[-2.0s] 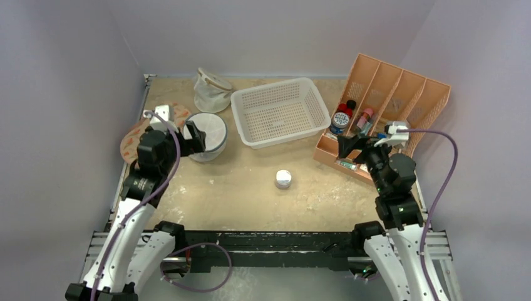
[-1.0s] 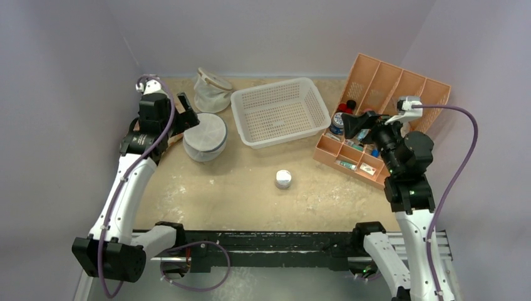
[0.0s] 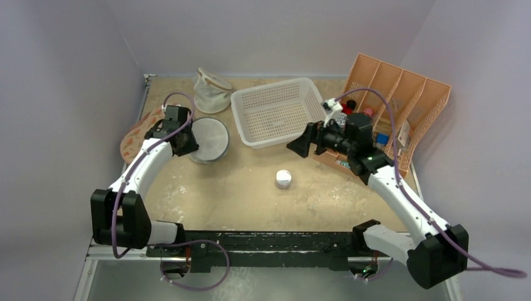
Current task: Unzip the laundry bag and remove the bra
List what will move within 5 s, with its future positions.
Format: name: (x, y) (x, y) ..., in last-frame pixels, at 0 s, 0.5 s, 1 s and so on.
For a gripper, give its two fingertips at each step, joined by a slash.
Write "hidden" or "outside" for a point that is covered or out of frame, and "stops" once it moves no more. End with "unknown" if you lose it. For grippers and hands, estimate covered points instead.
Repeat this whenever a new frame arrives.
round white mesh laundry bag: (207, 140) (210, 144) (216, 153) (219, 156) (219, 156) (219, 156) (219, 156) (218, 156) (218, 157) (222, 158) (222, 160)
robot's left gripper: (190, 150)/(195, 149) (201, 150)/(202, 149) (214, 157)/(214, 157) (217, 157)/(217, 156) (217, 157)/(217, 156) (217, 157)/(218, 156) (217, 157)/(218, 156) (217, 157)/(218, 156) (216, 160)/(217, 159) (213, 164)/(213, 163) (198, 172)/(212, 163)
robot's right gripper: (287, 145)/(302, 138) (243, 175)/(256, 166) (235, 169)/(246, 162) (235, 164)/(239, 160) (233, 166)/(238, 162) (233, 169)/(238, 165) (230, 168)/(232, 166) (229, 166)/(231, 165) (233, 163)/(233, 163) (244, 167)/(244, 167) (241, 169)/(241, 169)

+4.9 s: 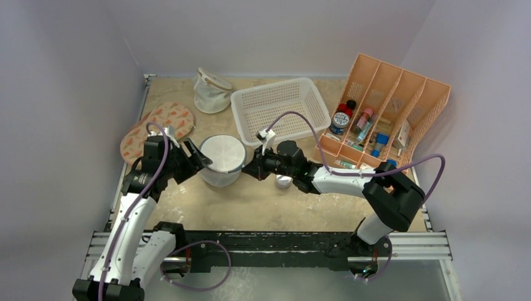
round white mesh laundry bag: (222, 160) (223, 160) (226, 161) (230, 161) (233, 165) (235, 168) stops
robot's left gripper: (197, 171)/(211, 162) (210, 176)/(222, 165) (222, 170)/(224, 168) (224, 171)/(225, 171) (213, 162)/(227, 158) (241, 166)/(252, 172) (244, 165)/(253, 169) (248, 169)/(252, 171) (249, 167)/(249, 168) (240, 169)/(252, 175) (245, 171)/(248, 172)
robot's right gripper: (242, 169)/(242, 169) (238, 171)/(238, 171) (236, 176)/(236, 176) (251, 173)/(251, 173) (255, 168)/(255, 168) (256, 170)/(256, 170) (256, 170)/(256, 170) (256, 170)/(256, 170) (261, 163)/(261, 163) (255, 171)/(255, 171) (253, 170)/(253, 170)

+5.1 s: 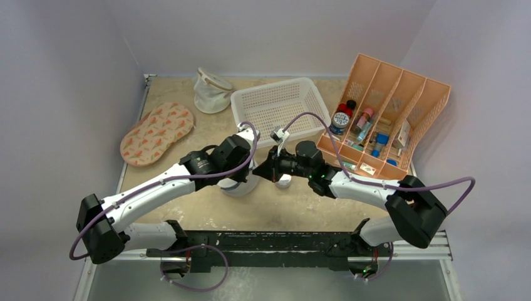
round white mesh laundry bag: (237, 170) (239, 172) (239, 174) (240, 175) (240, 175) (240, 175) (241, 175) (241, 177) (241, 177) (241, 178) (243, 181)
robot's left gripper: (246, 171)/(247, 171) (243, 169)/(245, 170) (238, 167)/(254, 170) (245, 168)/(250, 169) (240, 169)/(241, 169) (234, 168)/(244, 170) (241, 164)/(242, 164) (231, 166)/(240, 168) (236, 162)/(246, 164) (242, 164)/(243, 165) (238, 161)/(239, 162)
robot's right gripper: (253, 171)/(253, 171) (257, 163)/(257, 163) (252, 166)/(252, 166) (254, 167)/(254, 167) (255, 166)/(255, 166) (253, 167)/(253, 167) (253, 167)/(253, 167) (250, 167)/(250, 167) (249, 170)/(249, 170) (251, 168)/(251, 168) (255, 160)/(255, 160)

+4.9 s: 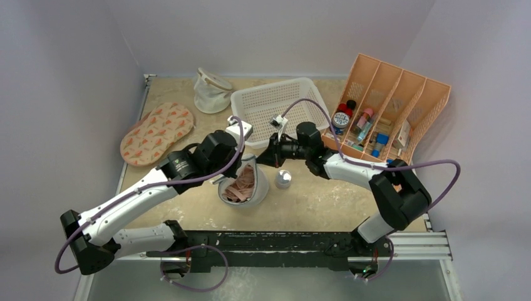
robot's left gripper: (240, 162)/(240, 163) (226, 158)/(238, 164) (236, 159)/(246, 164) (240, 163)/(241, 163) (231, 154)/(235, 156) (234, 160)/(251, 171) (241, 164)/(252, 174) (244, 169)/(244, 169) (239, 174)/(240, 175) (237, 169)/(237, 170) (229, 162)/(230, 162)
robot's right gripper: (256, 160)/(256, 160) (258, 162)/(258, 162) (255, 166)/(255, 166) (258, 165)/(258, 165) (258, 158)/(258, 158) (256, 169)/(256, 169) (256, 169)/(256, 169) (257, 169)/(257, 169) (257, 163)/(257, 163) (254, 160)/(254, 158) (262, 155)/(275, 146)

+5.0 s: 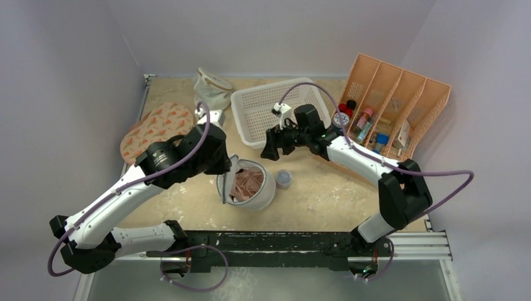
round white mesh laundry bag: (246, 183) (235, 174) (232, 168) (237, 167) stops
pink bra: (246, 184) (238, 174) (234, 167) (238, 165) (249, 163) stops
robot's left gripper: (230, 163)/(230, 163) (219, 148)/(220, 148) (223, 146)/(223, 146) (216, 145)/(217, 145) (205, 158)/(205, 158) (182, 152)/(197, 152) (210, 164)/(229, 162) (215, 174)/(231, 171) (225, 171)/(226, 171) stops
robot's right gripper: (262, 155)/(273, 146) (252, 175)/(268, 165) (249, 179)/(263, 174) (261, 175)/(261, 175) (274, 160)/(274, 160) (273, 161)/(273, 161) (273, 161)/(273, 161) (272, 159)/(272, 159) (269, 163)/(274, 160) (243, 163)/(255, 153) (233, 174)/(243, 167)

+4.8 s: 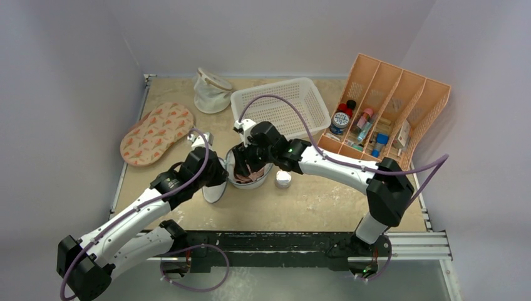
pink bra: (249, 166) (249, 167) (249, 168) (247, 169) (247, 163) (248, 154) (255, 132) (268, 102) (273, 80) (281, 95) (277, 118)
robot's right gripper: (235, 171)/(245, 163) (237, 174)/(241, 171) (238, 166)/(238, 166) (236, 162)/(236, 162) (237, 146)/(237, 146) (241, 121)/(241, 121) (259, 88)/(259, 88) (279, 42)/(279, 42) (284, 29)/(284, 29) (283, 52)/(283, 52) (277, 94)/(277, 94)

